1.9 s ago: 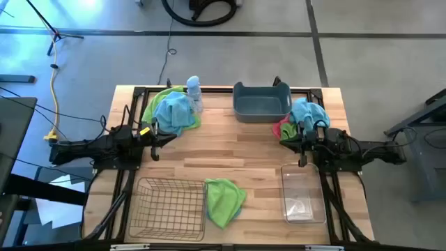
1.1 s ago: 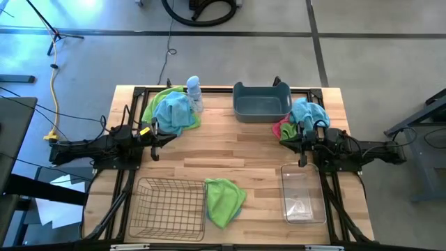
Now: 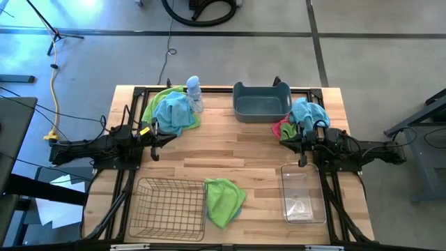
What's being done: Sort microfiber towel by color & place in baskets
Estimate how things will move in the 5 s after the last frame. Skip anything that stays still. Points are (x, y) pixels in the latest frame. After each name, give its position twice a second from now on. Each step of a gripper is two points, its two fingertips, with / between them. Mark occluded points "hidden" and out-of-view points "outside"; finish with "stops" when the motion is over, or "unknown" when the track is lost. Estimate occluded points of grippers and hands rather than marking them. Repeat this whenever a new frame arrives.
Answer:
robot's right gripper: (279, 143)/(279, 143) (279, 143)/(279, 143) (279, 143)/(279, 143) (279, 143)/(279, 143) (280, 142)/(280, 142) (288, 125)/(288, 125) (316, 95)/(316, 95) (315, 81)/(318, 80) (313, 93)/(322, 93) (306, 110)/(317, 111) (302, 108)/(311, 112)

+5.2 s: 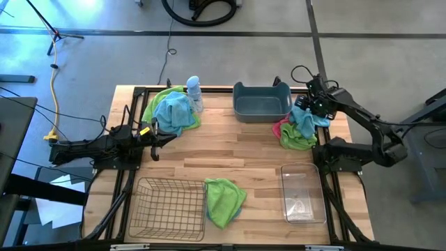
blue microfiber towel: (309, 116) (309, 116) (309, 116) (309, 113) (302, 98) (293, 84) (279, 83) (259, 86) (258, 123) (283, 162) (304, 175)
robot's right gripper: (303, 108)/(312, 112) (301, 110)/(310, 114) (306, 111)/(306, 111) (308, 107)/(308, 107) (306, 90)/(306, 90) (300, 70)/(300, 70) (279, 72)/(279, 72) (255, 74)/(255, 74) (260, 118)/(260, 118) (291, 156)/(291, 156) (322, 171)/(322, 171)

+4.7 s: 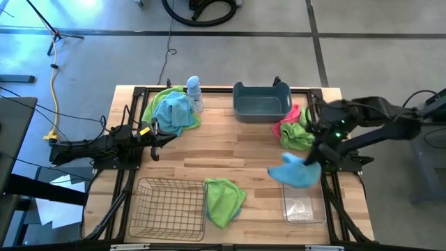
blue microfiber towel: (296, 172) (309, 178) (318, 182) (307, 186) (298, 190) (299, 191) stops
robot's right gripper: (308, 166)/(308, 166) (319, 174)/(319, 174) (322, 181)/(322, 181) (305, 180)/(305, 180) (296, 190)/(296, 190) (308, 193)/(308, 193) (301, 194)/(301, 194) (300, 195)/(300, 195) (303, 203)/(302, 192) (304, 206)/(303, 192) (302, 200)/(301, 184)

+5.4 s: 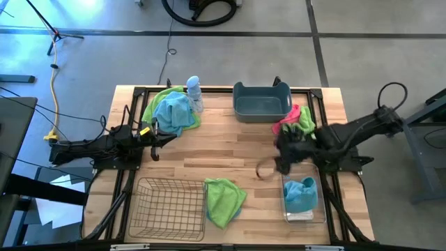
robot's left gripper: (177, 136)/(177, 136) (177, 136)/(177, 136) (177, 136)/(177, 136) (177, 136)/(177, 136) (174, 128)/(174, 128) (168, 120)/(168, 120) (167, 112)/(166, 113) (175, 99)/(178, 102) (176, 90)/(180, 95) (168, 93)/(175, 97) (164, 96)/(173, 100)
robot's right gripper: (272, 156)/(278, 143) (274, 125)/(284, 117) (290, 104)/(303, 101) (290, 106)/(302, 102) (280, 112)/(290, 109) (277, 115)/(288, 113) (275, 112)/(285, 111) (278, 113)/(287, 110) (285, 114)/(286, 113) stops

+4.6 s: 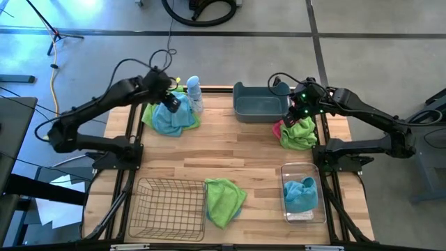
blue microfiber towel: (173, 114) (173, 114) (173, 114) (173, 114) (173, 114) (171, 111) (171, 105) (170, 100) (175, 98) (195, 105) (225, 119)
robot's left gripper: (167, 94)/(173, 98) (165, 97)/(174, 102) (167, 105)/(175, 109) (167, 111)/(175, 115) (171, 113)/(171, 114) (166, 103)/(166, 103) (162, 95)/(162, 95) (157, 89)/(157, 89) (163, 88)/(163, 88) (186, 94)/(186, 94) (219, 107)/(219, 107)
robot's right gripper: (285, 114)/(285, 114) (285, 115)/(285, 115) (284, 115)/(285, 115) (284, 114)/(284, 114) (284, 114)/(284, 114) (283, 113)/(283, 113) (281, 112)/(281, 112) (280, 111)/(280, 111) (278, 108)/(278, 108) (274, 105)/(274, 105) (264, 94)/(264, 94)

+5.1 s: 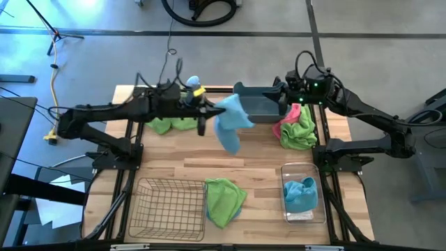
blue microfiber towel: (231, 121) (252, 135) (267, 148) (281, 160) (289, 162) (272, 150) (259, 128) (250, 127) (243, 129) (244, 129) (240, 130)
robot's left gripper: (225, 110)/(225, 110) (249, 126)/(249, 126) (265, 147)/(265, 147) (279, 152)/(279, 152) (289, 154)/(289, 154) (276, 138)/(276, 138) (259, 119)/(259, 119) (251, 117)/(251, 117) (244, 114)/(244, 114) (243, 117)/(243, 117) (243, 118)/(243, 118)
robot's right gripper: (263, 93)/(263, 93) (261, 86)/(261, 86) (261, 85)/(261, 85) (270, 94)/(270, 94) (283, 103)/(283, 103) (286, 105)/(286, 105) (279, 111)/(278, 104) (271, 122)/(270, 114) (259, 124)/(261, 113) (254, 124)/(255, 113) (245, 125)/(246, 114)

